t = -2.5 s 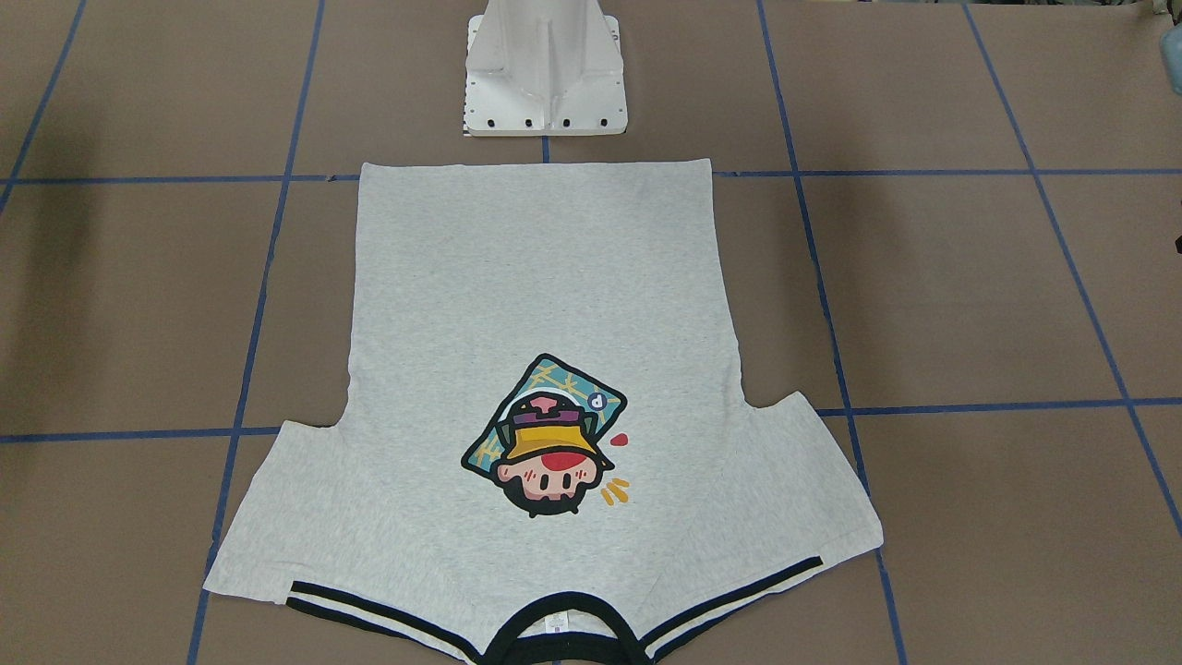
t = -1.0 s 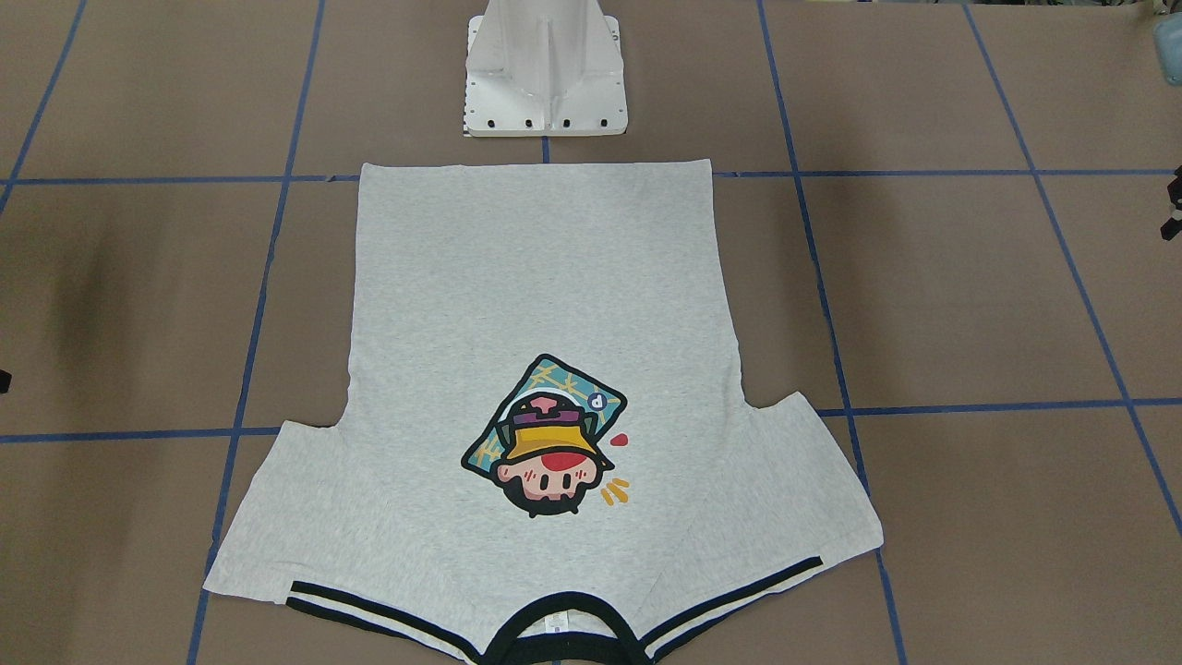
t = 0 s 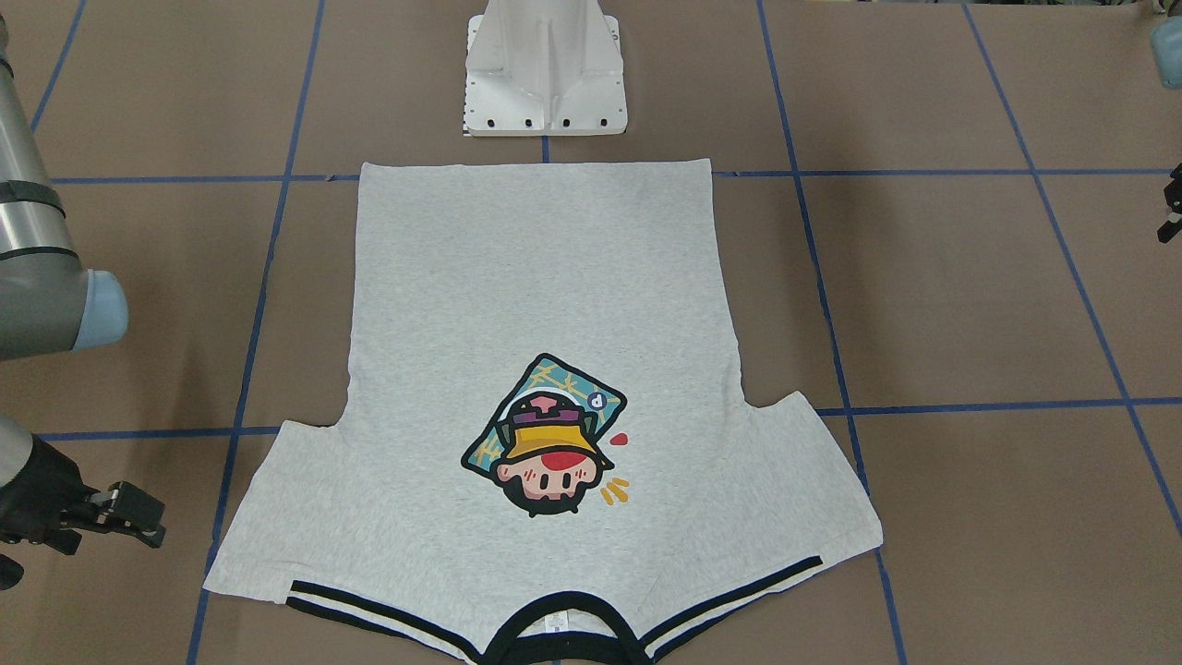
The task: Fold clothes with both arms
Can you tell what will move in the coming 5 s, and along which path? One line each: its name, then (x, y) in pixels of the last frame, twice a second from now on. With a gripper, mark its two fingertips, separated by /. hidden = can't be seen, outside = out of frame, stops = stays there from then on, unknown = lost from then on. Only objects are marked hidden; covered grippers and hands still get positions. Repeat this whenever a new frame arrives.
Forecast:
robot's left gripper: outside/(1165, 243) outside/(1165, 243) outside/(1165, 243) outside/(1166, 243) outside/(1165, 243) outside/(1165, 242) outside/(1165, 247) (1095, 332)/(1022, 308) (931, 397)/(865, 379) (914, 509)/(855, 504) (900, 540)/(862, 538)
robot's right gripper: (171, 555)/(96, 556) (234, 586)/(171, 572) (232, 593)/(184, 581) (216, 592)/(211, 590) (292, 576)/(292, 576) (402, 570)/(401, 570) (395, 588)/(393, 588) (409, 546)/(349, 542) (289, 457)/(220, 454) (214, 400)/(149, 396) (204, 388)/(140, 383)

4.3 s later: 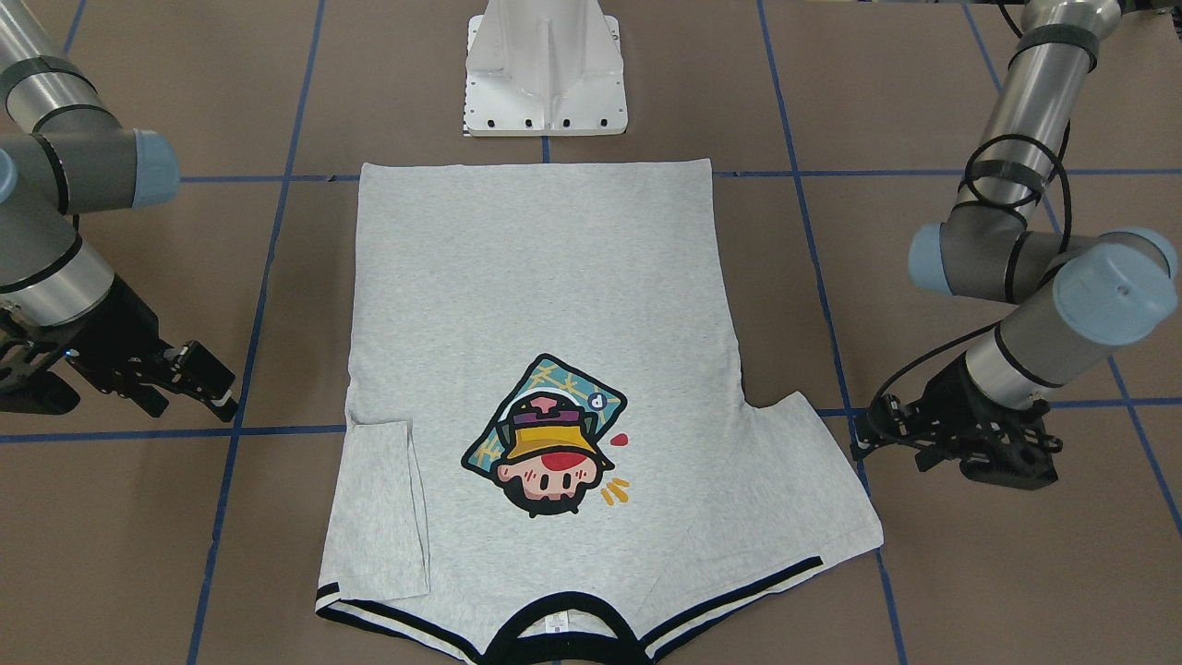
robot's left gripper: (917, 462)/(854, 450) (908, 532)/(856, 529) (895, 546)/(863, 545) (883, 547)/(859, 546) (851, 552)/(850, 552) (730, 518)/(729, 518) (715, 568)/(714, 568) (709, 561)/(679, 561) (711, 434)/(658, 420) (717, 325)/(664, 312) (698, 290)/(648, 278)
robot's right gripper: (235, 419)/(169, 415) (206, 392)/(142, 388) (203, 386)/(139, 382) (203, 385)/(139, 381) (203, 385)/(139, 381) (203, 386)/(140, 382) (197, 395)/(133, 389) (242, 391)/(180, 383) (358, 306)/(310, 293) (384, 209)/(340, 195) (390, 181)/(351, 165)

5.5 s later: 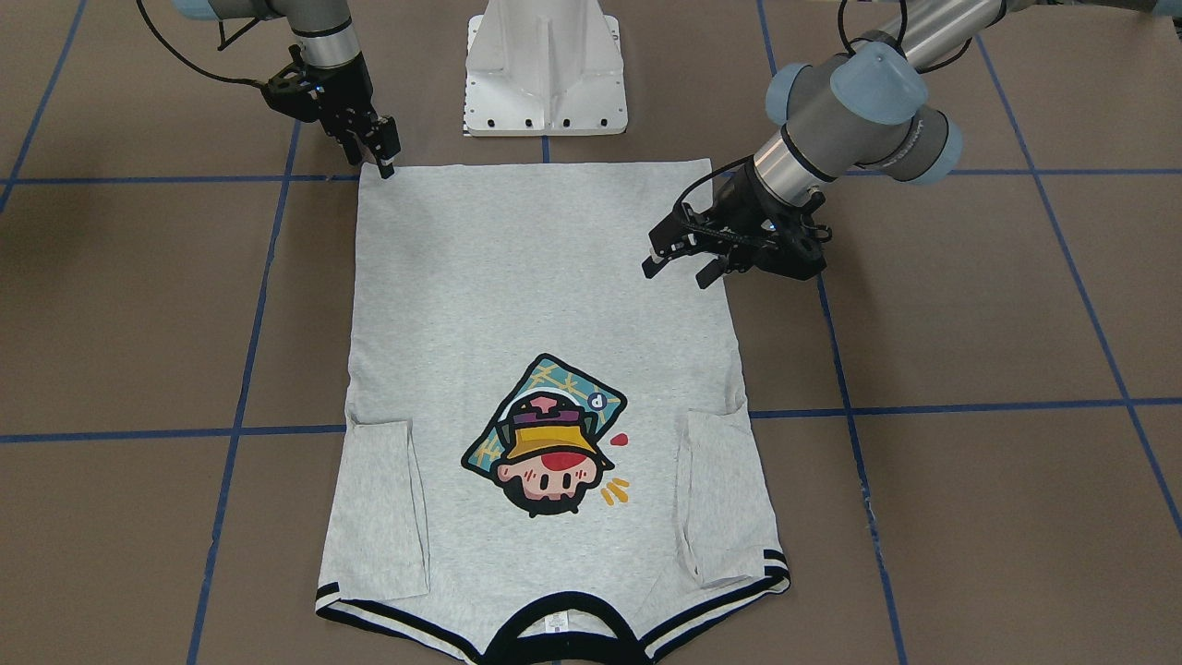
grey printed T-shirt: (545, 425) (545, 425) (545, 425) (545, 425) (545, 425) (545, 425) (545, 425) (545, 425) (545, 425) (540, 405) (533, 378)
robot's left gripper: (698, 286)/(648, 275) (702, 246)/(655, 236) (679, 163)/(633, 165) (715, 143)/(674, 152) (714, 148)/(678, 156) (716, 154)/(682, 162) (716, 158)/(684, 166) (709, 164)/(690, 168) (697, 166)/(697, 167) (685, 127)/(684, 127) (674, 90)/(673, 90)
robot's right gripper: (381, 178)/(365, 171) (369, 168)/(368, 168) (369, 161)/(368, 161) (369, 161)/(368, 160) (368, 162)/(367, 161) (368, 162)/(367, 162) (367, 163)/(366, 162) (366, 163)/(365, 162) (366, 163)/(365, 162) (363, 136)/(362, 136) (353, 117)/(352, 116)

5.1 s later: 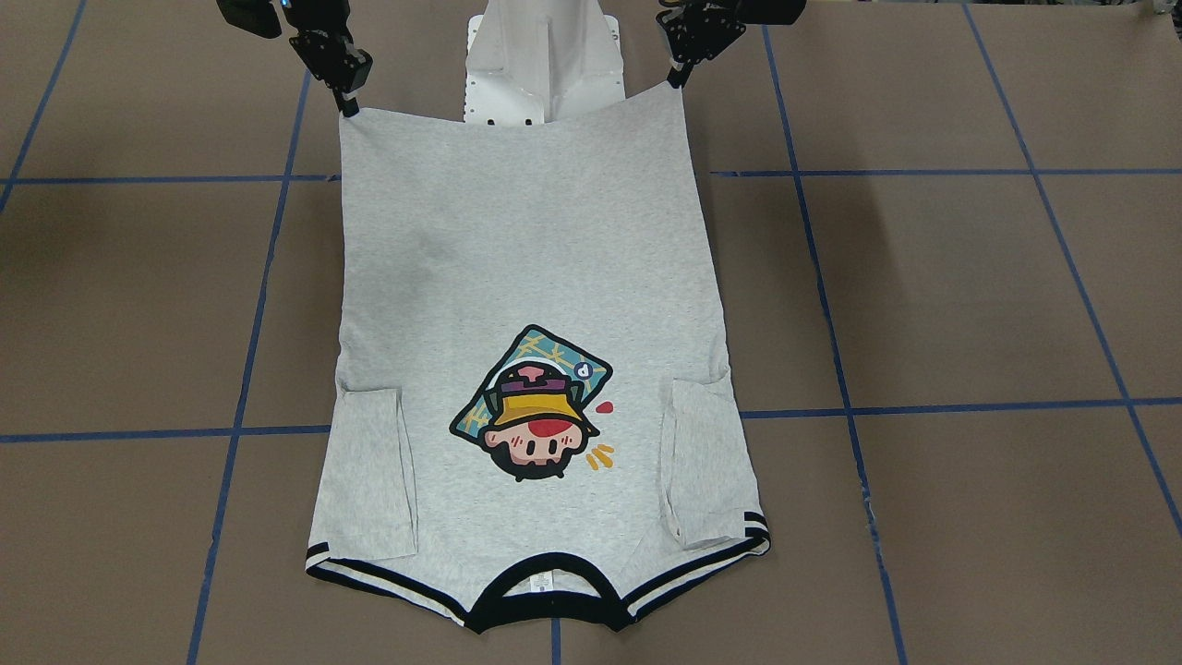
grey printed T-shirt: (532, 373) (534, 405) (535, 433) (535, 456) (535, 460) (534, 465) (533, 468) (532, 469) (532, 469) (529, 466) (515, 448)
robot's left gripper: (671, 95)/(670, 95) (675, 209)/(674, 209) (717, 365)/(716, 365) (758, 461)/(757, 462) (769, 499)/(768, 500) (772, 505)/(771, 505) (797, 507)/(761, 511) (788, 499)/(752, 503) stops
robot's right gripper: (351, 123)/(350, 122) (347, 212)/(346, 211) (324, 349)/(322, 348) (316, 498)/(314, 497) (300, 566)/(299, 565) (302, 573)/(300, 572) (329, 556)/(287, 529) (313, 444)/(275, 415) (336, 399)/(304, 367) (349, 384)/(317, 354) (350, 374)/(334, 360)

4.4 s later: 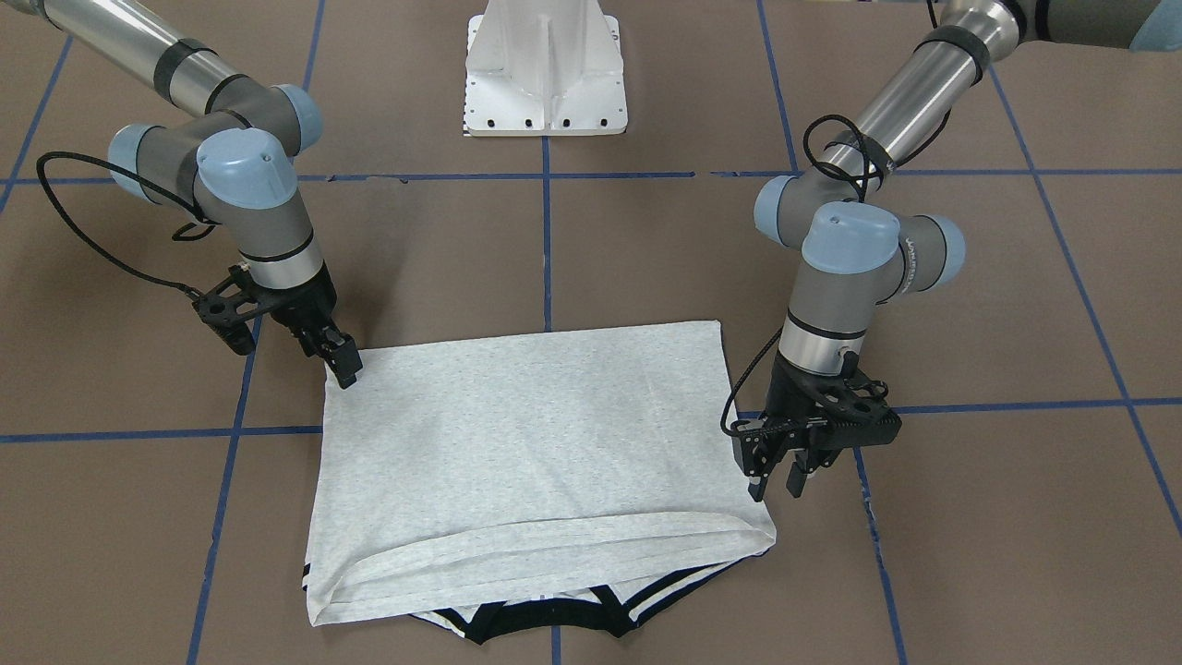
grey printed T-shirt: (532, 469) (518, 452) (504, 434) (493, 421) (462, 307) (453, 273) (449, 257) (450, 258) (458, 267) (466, 276) (488, 307)
robot's left gripper: (790, 497)/(754, 501) (793, 496)/(757, 500) (796, 494)/(760, 498) (772, 431)/(732, 431) (704, 295)/(653, 291) (680, 228)/(631, 228) (666, 229)/(626, 233) (657, 244)/(624, 249) (657, 254)/(633, 258) (661, 278)/(660, 278) (685, 407)/(685, 407)
robot's right gripper: (347, 385)/(314, 355) (352, 376)/(331, 358) (339, 355)/(337, 354) (344, 239)/(343, 238) (375, 129)/(373, 128) (384, 81)/(382, 80) (388, 100)/(364, 85) (377, 134)/(338, 106) (378, 141)/(340, 113) (383, 143)/(344, 115) (397, 146)/(359, 120)

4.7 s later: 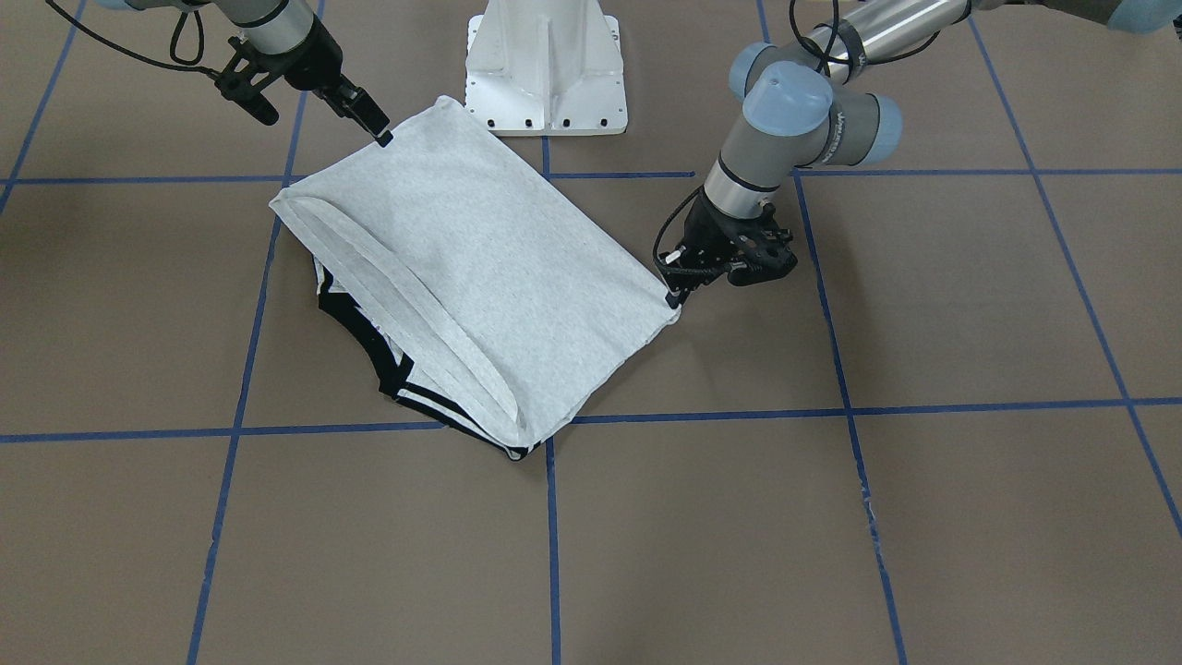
grey printed T-shirt: (469, 279) (499, 323) (528, 366) (550, 399) stops
robot's left gripper: (671, 304)/(670, 304) (691, 470)/(690, 470) (690, 532)/(673, 539) (677, 471)/(644, 479) (688, 408)/(654, 411) stops
robot's right gripper: (387, 143)/(348, 116) (398, 150)/(361, 125) (420, 182)/(384, 158) (449, 229)/(403, 212) (474, 217)/(418, 225) (459, 220)/(435, 231) (457, 224)/(434, 237) (455, 229)/(437, 239) (446, 231)/(446, 231) (439, 219)/(439, 219) (418, 221)/(418, 221)

